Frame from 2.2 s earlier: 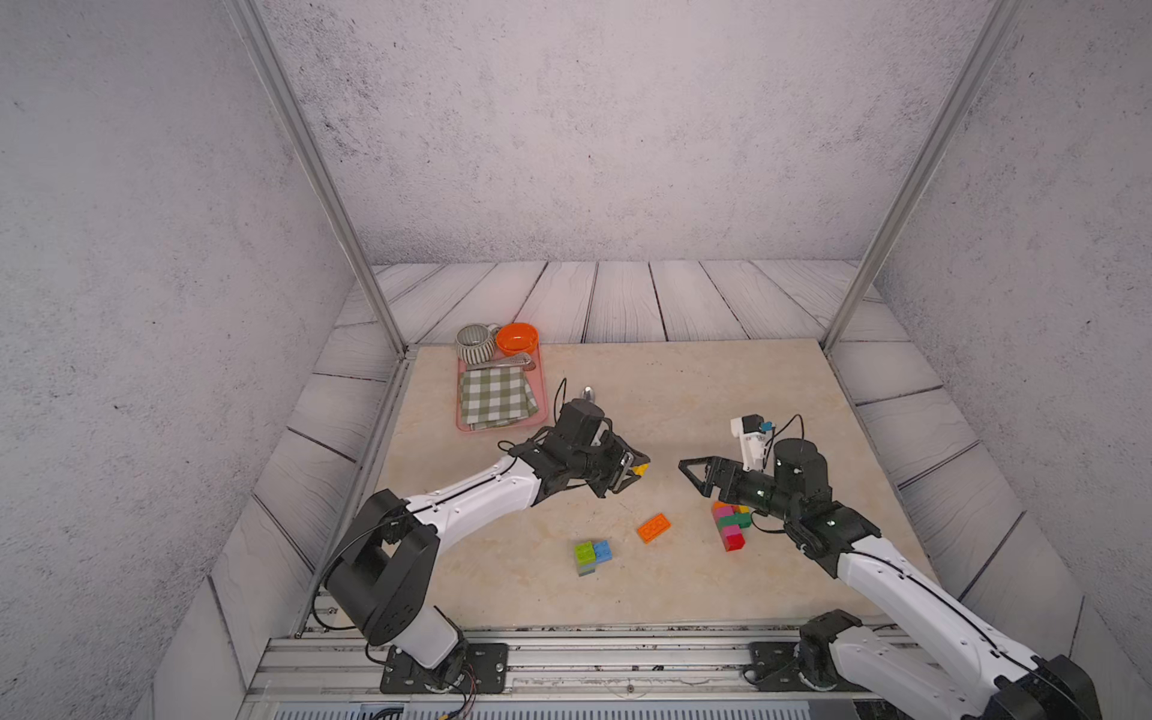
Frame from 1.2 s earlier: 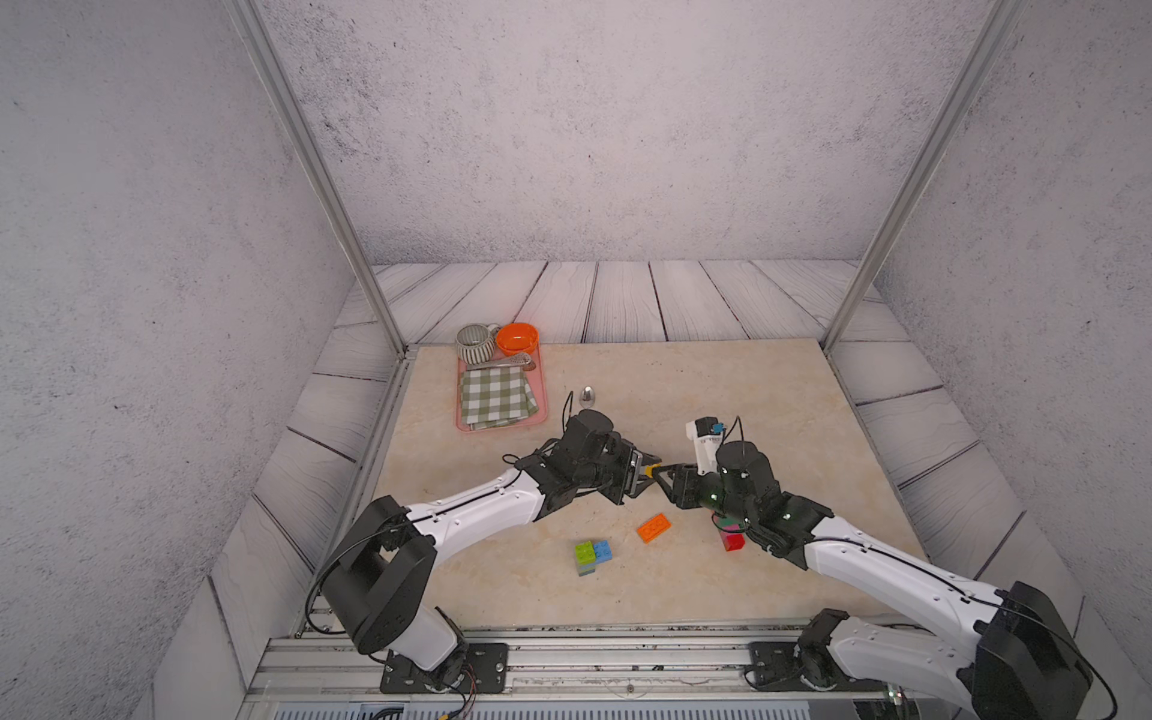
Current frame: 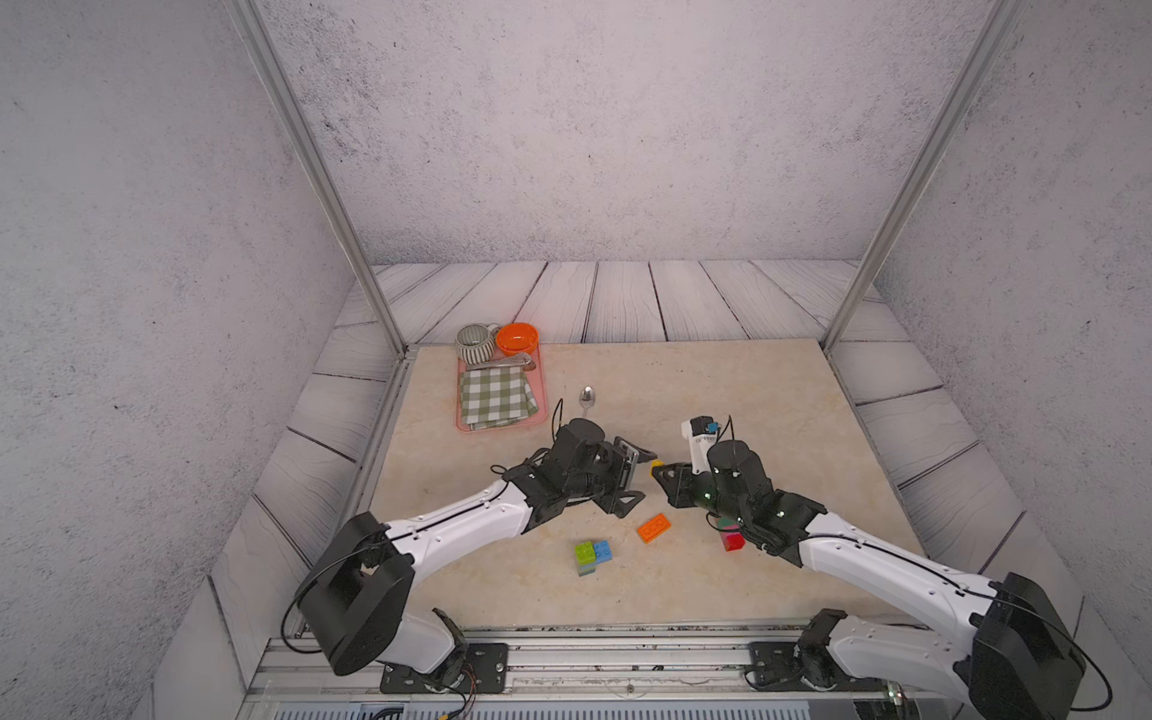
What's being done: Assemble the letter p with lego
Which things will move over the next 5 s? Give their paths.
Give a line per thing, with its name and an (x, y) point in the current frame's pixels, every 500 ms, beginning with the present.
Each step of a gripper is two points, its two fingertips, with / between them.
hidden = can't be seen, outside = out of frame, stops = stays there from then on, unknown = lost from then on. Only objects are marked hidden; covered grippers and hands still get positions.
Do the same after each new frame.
small yellow lego brick: (655, 470) (662, 488) (653, 513) (637, 519) (621, 529) (623, 534) (636, 533) stops
robot's left gripper: (643, 492)/(654, 454) (552, 488)/(572, 480) (561, 544)/(574, 543) (564, 560)/(578, 558) (566, 562)/(580, 561) (562, 553)/(577, 551) (556, 540)/(594, 544) (578, 539)/(615, 557) (585, 534)/(618, 556) (586, 546)/(608, 561) (588, 549)/(603, 558)
robot's right gripper: (655, 470)/(661, 470) (659, 489)/(666, 489) (648, 505)/(656, 505) (626, 516)/(634, 514) (612, 529)/(620, 527) (606, 539)/(614, 537) (628, 526)/(636, 524) (658, 533)/(665, 534) (648, 530)/(654, 531) stops

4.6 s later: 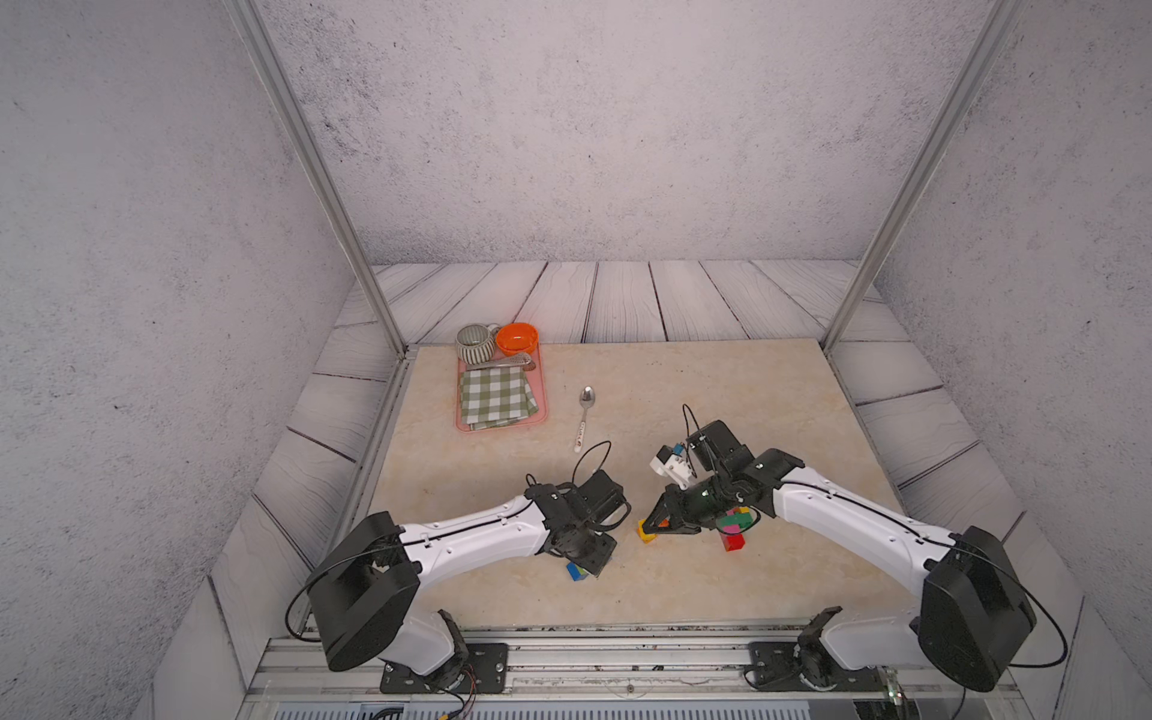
small yellow lego brick: (644, 533) (644, 533) (644, 531) (643, 530) (643, 529) (637, 514) (620, 488) (587, 494) (596, 513) hidden hidden
green and blue lego assembly: (587, 562) (590, 562) (588, 548) (586, 535) stops
robot's left gripper: (585, 548)/(606, 562) (588, 546)/(603, 556) (587, 519)/(601, 528) (573, 522)/(587, 531) (569, 529)/(588, 540) (544, 527)/(574, 537) (550, 539)/(574, 537) (551, 541)/(574, 537) (553, 540)/(576, 536) (557, 528)/(582, 525) (561, 530)/(584, 530)
robot's right gripper: (645, 528)/(650, 529) (645, 529)/(650, 530) (646, 530)/(652, 530) (645, 528)/(650, 529) (643, 526)/(649, 527) (640, 511)/(646, 511) (616, 488)/(623, 487) (576, 497)/(581, 495) (593, 514)/(599, 512) (614, 513)/(620, 511) (631, 502)/(638, 501)

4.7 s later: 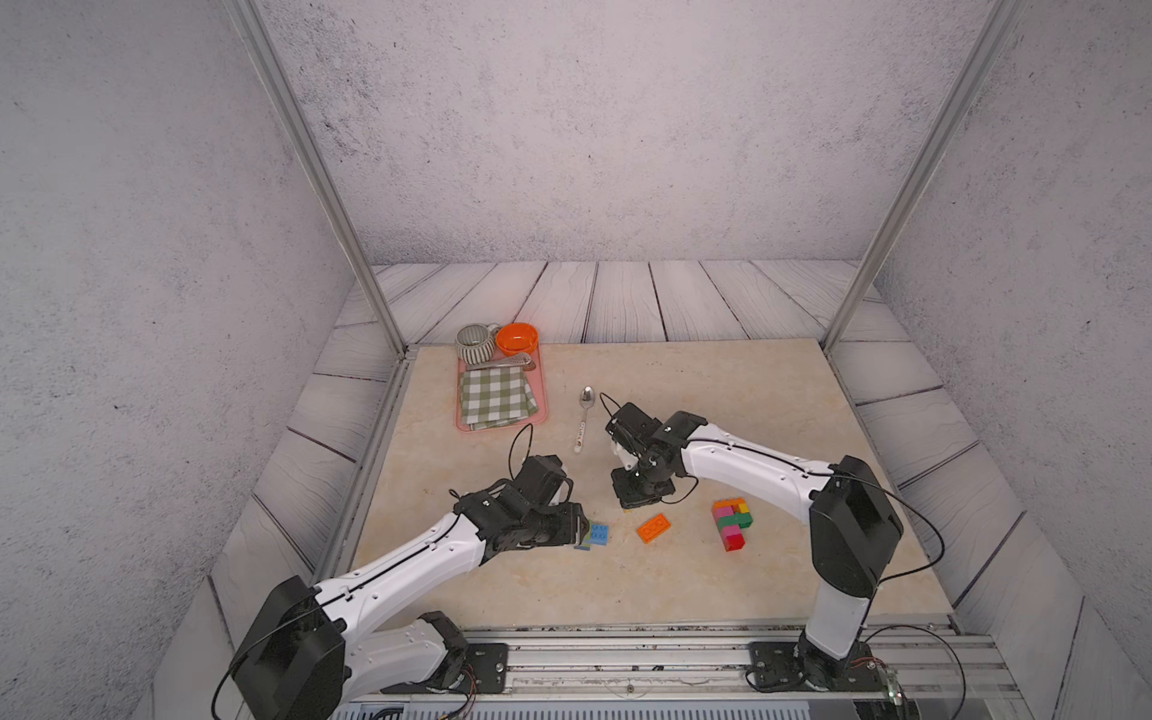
robot's right gripper: (623, 504)/(630, 502) (634, 505)/(642, 504) (621, 515)/(629, 515) (610, 526)/(618, 527) (603, 530)/(611, 532) stops

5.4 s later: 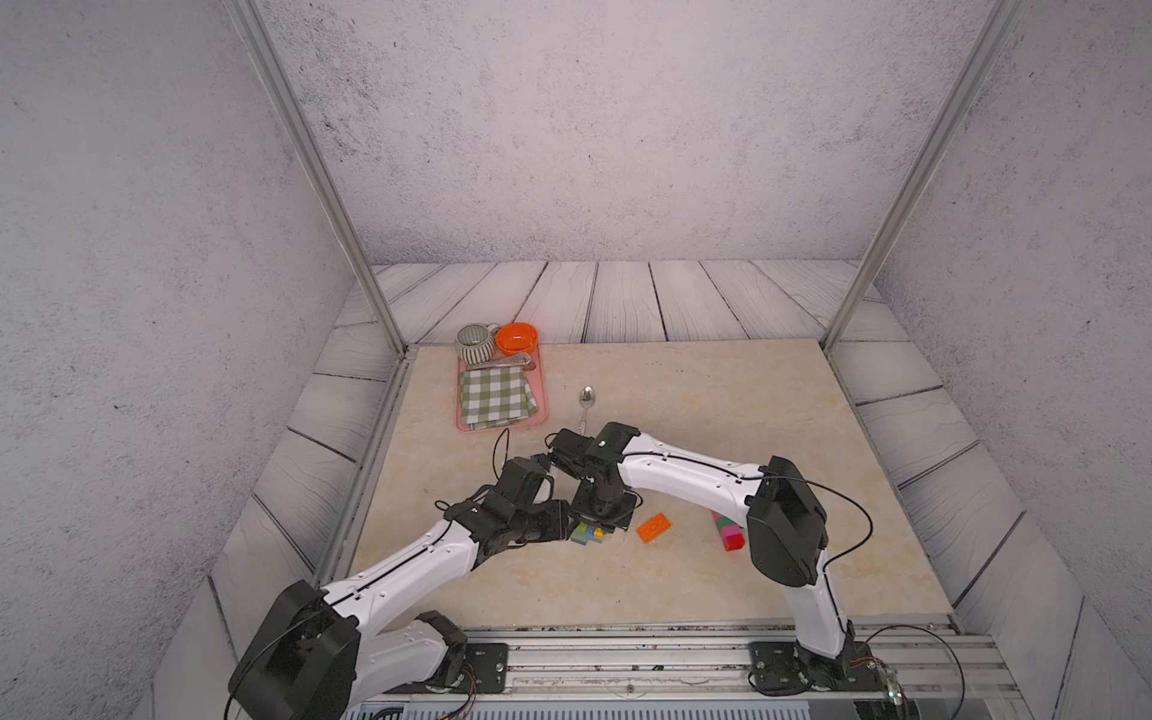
orange lego brick: (653, 527) (653, 527) (653, 527) (653, 527) (653, 527) (653, 527) (653, 527) (652, 521) (647, 491) (641, 475) (632, 477)
robot's left gripper: (561, 523)/(577, 522) (559, 522)/(575, 521) (553, 526)/(574, 523) (537, 528)/(574, 524) (540, 511)/(579, 514) (611, 497)/(645, 515) (648, 513)/(674, 532) (652, 522)/(668, 535) (645, 512)/(659, 519) (642, 460)/(651, 464) (627, 461)/(630, 470)
robot's right gripper: (598, 526)/(606, 529) (594, 515)/(619, 522) (612, 497)/(664, 506) (647, 516)/(697, 513) (653, 505)/(699, 506) (694, 489)/(738, 500) (714, 493)/(755, 507) (706, 500)/(743, 512) (694, 503)/(725, 510) (684, 480)/(697, 475) (666, 463)/(664, 450)

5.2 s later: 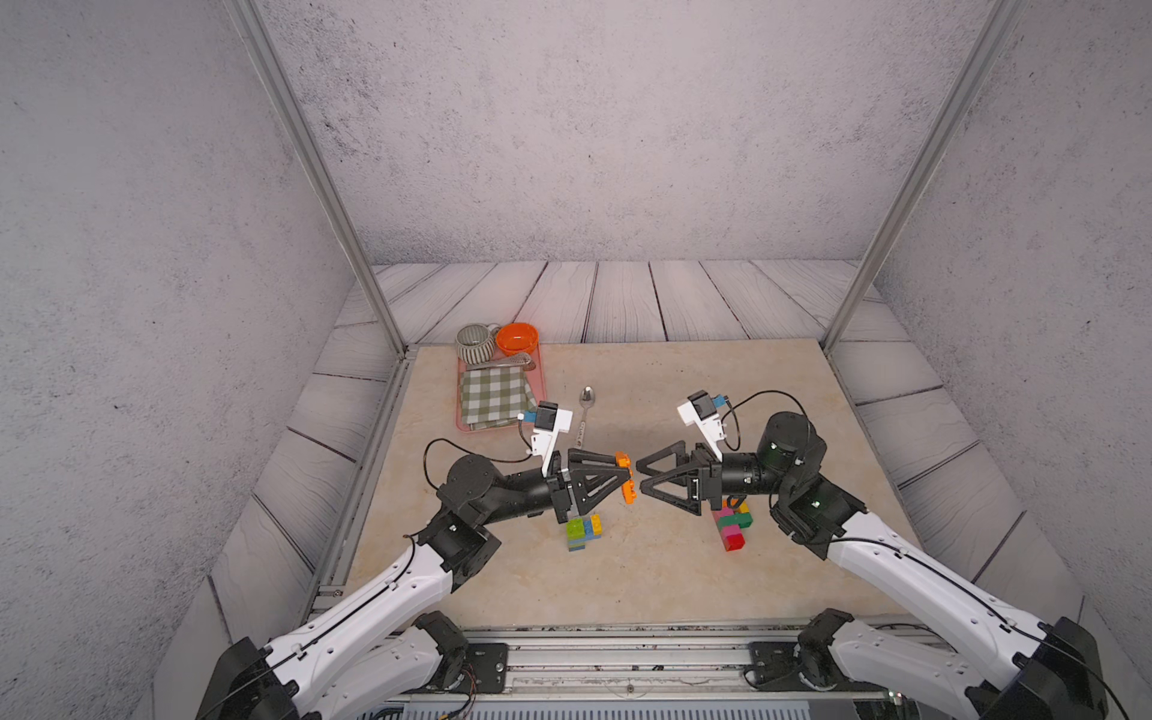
orange lego brick: (626, 479) (621, 481) (619, 482) (619, 485) (619, 486) (617, 486) (613, 485) (608, 484) (598, 497) hidden hidden
robot's left gripper: (624, 462)/(627, 470) (619, 463)/(622, 471) (615, 460)/(621, 475) (613, 463)/(618, 473) (615, 462)/(619, 471) (611, 465)/(615, 473) (609, 464)/(613, 474) (553, 463)/(586, 466) (514, 527)/(546, 507) (495, 534)/(525, 507) (493, 533)/(523, 506)
robot's right gripper: (643, 484)/(638, 465) (624, 490)/(619, 473) (619, 492)/(617, 484) (619, 497)/(617, 488) (614, 493)/(611, 482) (613, 492)/(610, 481) (610, 489)/(607, 481) (598, 486)/(604, 476) (594, 512)/(596, 495) (587, 533)/(583, 517) (581, 530)/(577, 515)

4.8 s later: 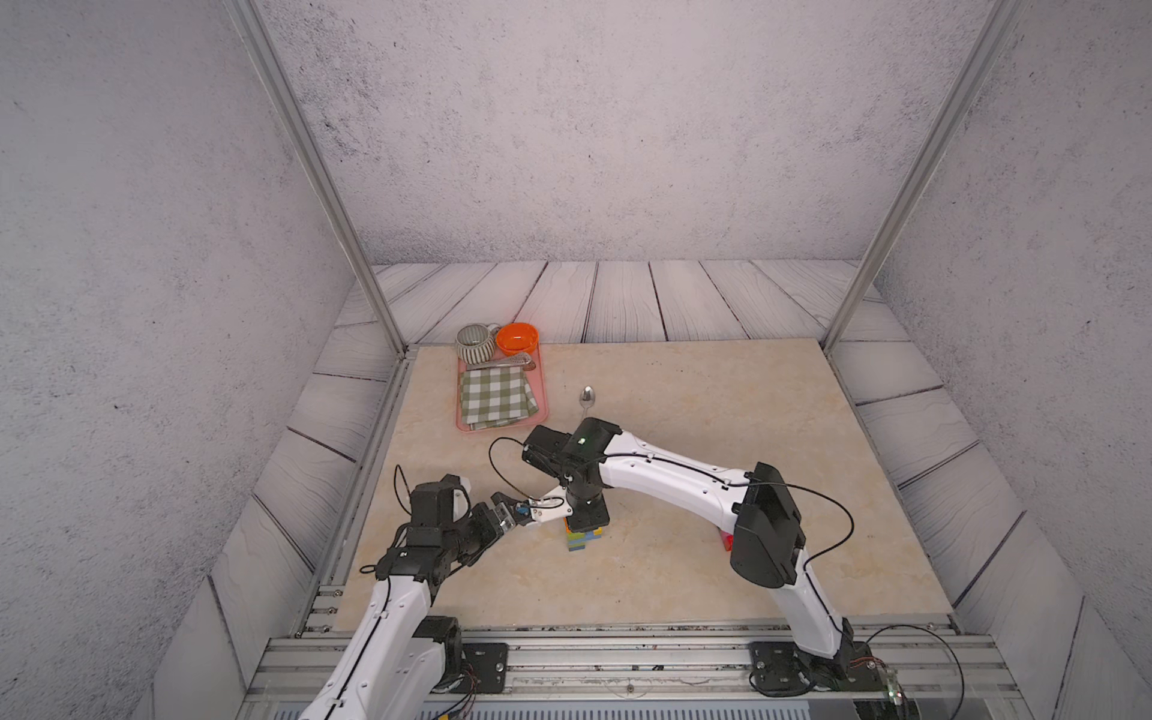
green and blue lego assembly: (581, 531) (581, 531) (581, 531) (581, 531) (581, 531) (580, 532) (579, 535) (577, 539) (576, 540) (576, 546) (577, 556)
robot's right gripper: (582, 530)/(579, 514) (585, 533)/(582, 517) (582, 532)/(578, 516) (581, 532)/(578, 517) (581, 535)/(578, 519) (580, 537)/(577, 521) (580, 540)/(576, 524) (578, 547)/(573, 531) stops

